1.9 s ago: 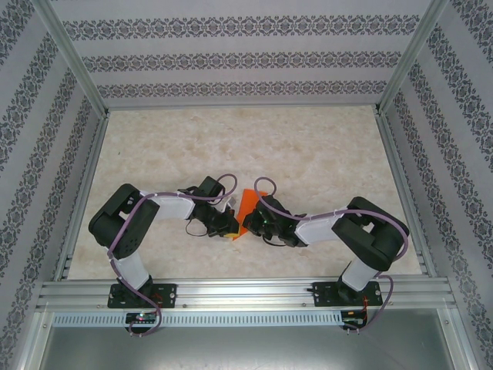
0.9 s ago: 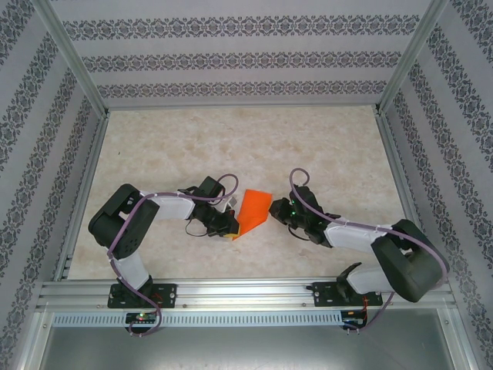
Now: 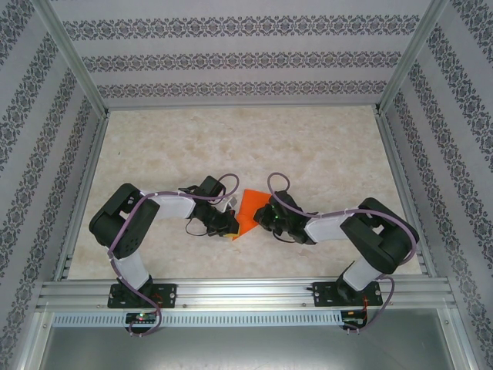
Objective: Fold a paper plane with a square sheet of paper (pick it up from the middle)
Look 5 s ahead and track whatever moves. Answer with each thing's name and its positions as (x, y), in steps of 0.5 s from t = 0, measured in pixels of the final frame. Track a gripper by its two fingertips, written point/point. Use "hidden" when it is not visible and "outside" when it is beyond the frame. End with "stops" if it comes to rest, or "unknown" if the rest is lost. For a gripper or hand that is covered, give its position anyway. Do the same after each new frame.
robot's left gripper: (238, 236)/(238, 235) (238, 235)/(238, 235) (238, 235)/(238, 235) (238, 235)/(238, 235) (238, 235)/(238, 235) (234, 235)/(236, 235) (236, 218)/(239, 218) (235, 221)/(237, 221) (235, 223)/(237, 222) (230, 223)/(238, 222) (225, 226)/(236, 228)
robot's right gripper: (255, 217)/(256, 218) (267, 211)/(269, 212) (246, 226)/(247, 226) (246, 228)/(246, 228) (264, 217)/(265, 218) (269, 212)/(273, 215) (259, 215)/(268, 221) (248, 214)/(257, 219) (243, 216)/(251, 219) (247, 218)/(250, 219) (248, 217)/(250, 218)

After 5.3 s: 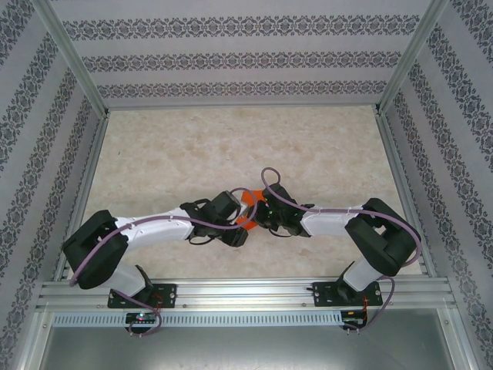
robot's left gripper: (231, 232)/(242, 238) (232, 228)/(242, 234) (233, 228)/(240, 233) (234, 229)/(240, 233) (232, 224)/(241, 230) (236, 226)/(243, 231) (229, 228)/(239, 235) (233, 229)/(238, 232) (235, 230)/(235, 230) stops
robot's right gripper: (248, 216)/(250, 217) (247, 216)/(249, 218) (247, 214)/(250, 217) (248, 213)/(251, 214) (249, 214)/(250, 215) (250, 215)/(252, 216) (249, 214)/(251, 215) (249, 213)/(251, 214) (248, 212)/(251, 214) (252, 204)/(259, 209) (252, 207)/(257, 210)

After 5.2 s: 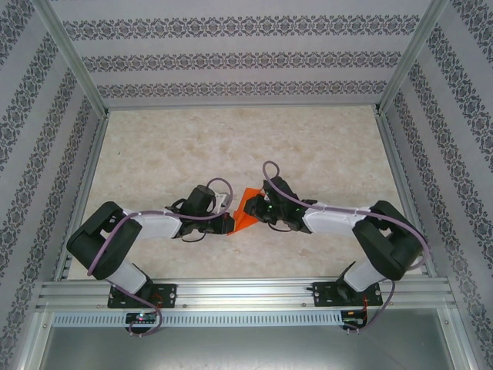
robot's right gripper: (245, 209)/(248, 211) (238, 208)/(241, 209) (239, 208)/(242, 210) (239, 208)/(242, 210) (239, 208)/(243, 211) (239, 205)/(244, 208) (236, 203)/(241, 205) stops

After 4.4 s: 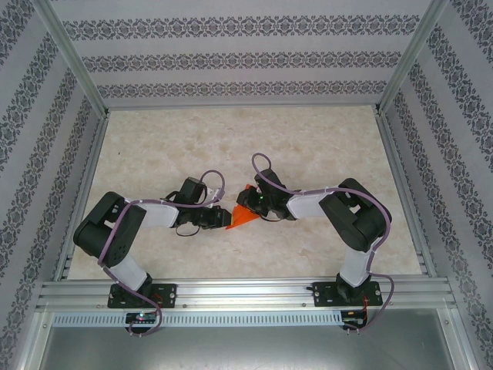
robot's left gripper: (229, 224)/(233, 223) (229, 224)/(229, 224) (229, 224)/(230, 224) (229, 224)/(229, 224) (223, 221)/(227, 219) (237, 220)/(239, 220) (236, 223)/(237, 223) (232, 225)/(232, 225) (223, 226)/(223, 226) (232, 214)/(234, 213) (232, 219)/(233, 219)

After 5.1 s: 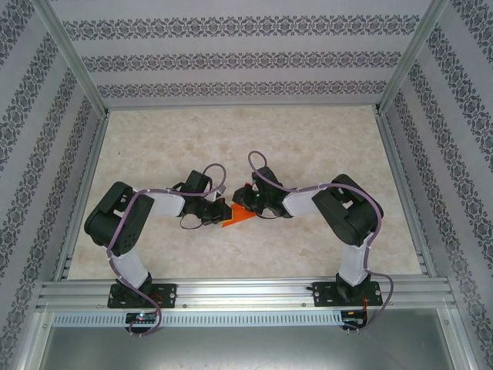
robot's left gripper: (231, 219)/(232, 219) (225, 221)/(225, 221) (217, 230)/(219, 230) (231, 214)/(234, 213) stops
robot's right gripper: (234, 200)/(237, 202) (234, 200)/(237, 202) (234, 200)/(237, 202) (233, 200)/(237, 202) (233, 200)/(236, 202) (241, 193)/(243, 195) (236, 204)/(237, 204) (241, 198)/(243, 199) (255, 188)/(257, 189) (267, 181)/(269, 183) (239, 194)/(241, 195)

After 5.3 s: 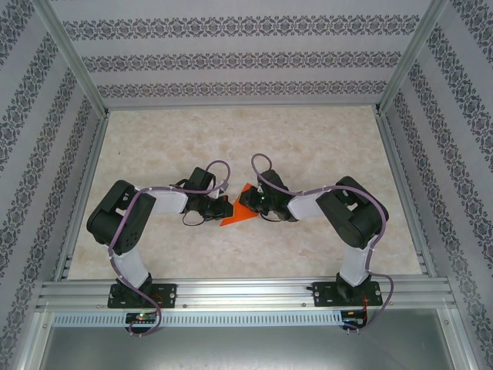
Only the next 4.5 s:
orange folded paper: (246, 204) (246, 204) (246, 204) (246, 204) (245, 205) (245, 205) (245, 205) (245, 205) (245, 211) (245, 218)
robot's left gripper: (232, 216)/(233, 216) (232, 216)/(233, 216) (232, 216)/(233, 216) (232, 216)/(233, 216) (231, 217)/(231, 217) (237, 212)/(239, 211) (233, 220)/(234, 220) (225, 224)/(226, 223) (215, 219)/(218, 216) (214, 218)/(219, 215)
robot's right gripper: (240, 200)/(241, 201) (256, 191)/(257, 193) (270, 183)/(273, 185) (243, 191)/(246, 192) (242, 199)/(243, 200) (242, 199)/(243, 200) (241, 199)/(243, 200) (241, 199)/(243, 200) (240, 201)/(242, 201) (239, 214)/(240, 214)

